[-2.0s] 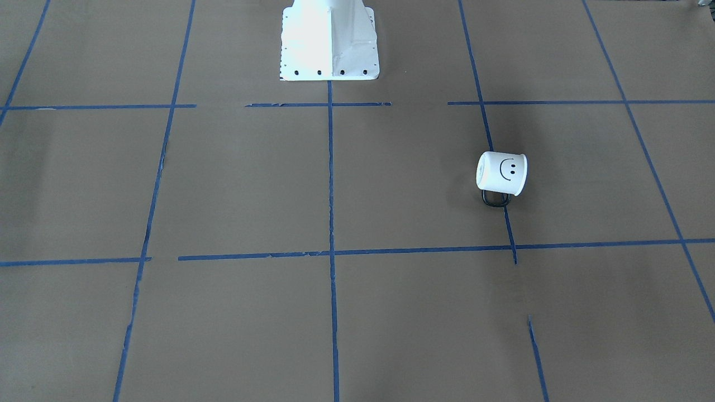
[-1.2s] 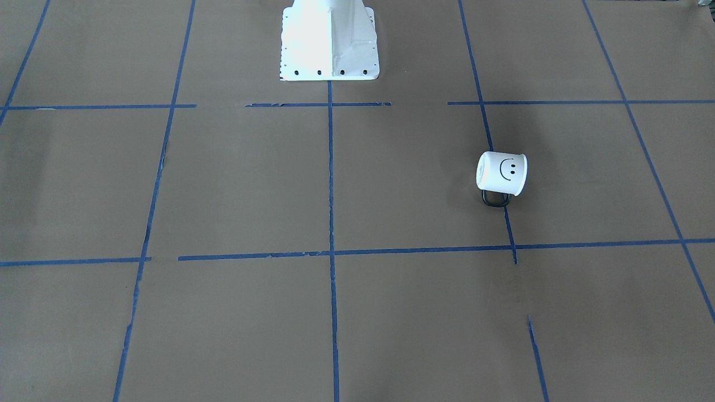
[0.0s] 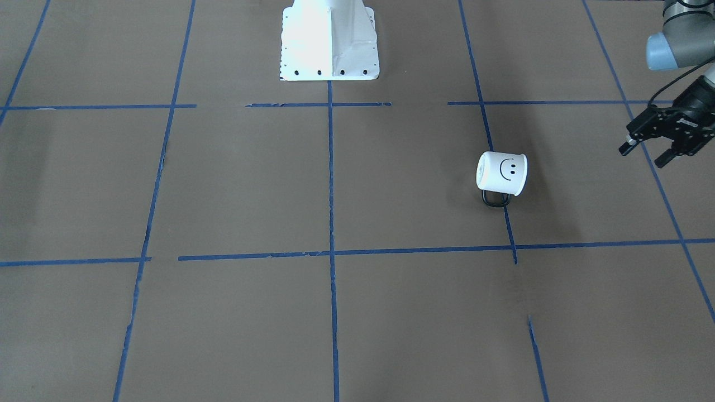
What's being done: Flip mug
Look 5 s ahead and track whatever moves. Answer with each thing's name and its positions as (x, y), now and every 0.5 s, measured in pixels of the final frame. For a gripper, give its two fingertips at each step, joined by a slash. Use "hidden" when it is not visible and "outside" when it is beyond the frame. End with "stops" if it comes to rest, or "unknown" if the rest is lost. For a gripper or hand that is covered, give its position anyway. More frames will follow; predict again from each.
white smiley mug: (500, 176) (500, 176) (500, 176) (499, 175) (496, 172) (492, 168) (477, 174) (437, 179) (390, 183) (352, 184) (336, 184)
robot's left gripper: (657, 166)/(623, 154) (591, 155)/(568, 139) (555, 172)/(538, 154) (528, 181)/(514, 162) (505, 176)/(493, 157) (481, 157)/(478, 153) (466, 163)/(465, 162) (436, 165)/(434, 164) (378, 177)/(376, 177) (327, 186)/(325, 186) (320, 188)/(317, 188)

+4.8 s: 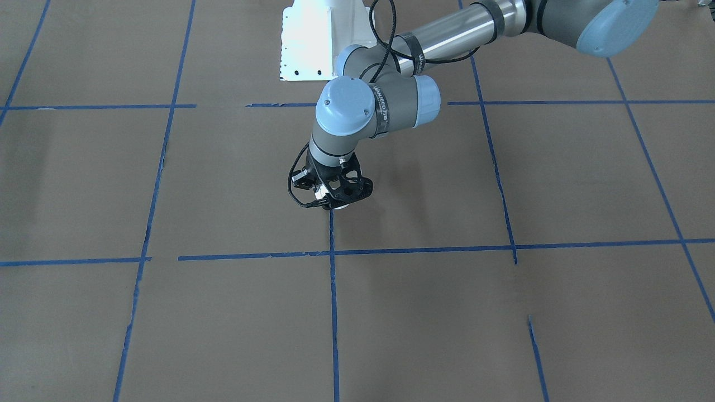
robot's left gripper: (320, 187)/(317, 187) (324, 186)/(313, 189) (370, 169)/(327, 174) (538, 186)/(490, 177) outside/(703, 165) outside stops

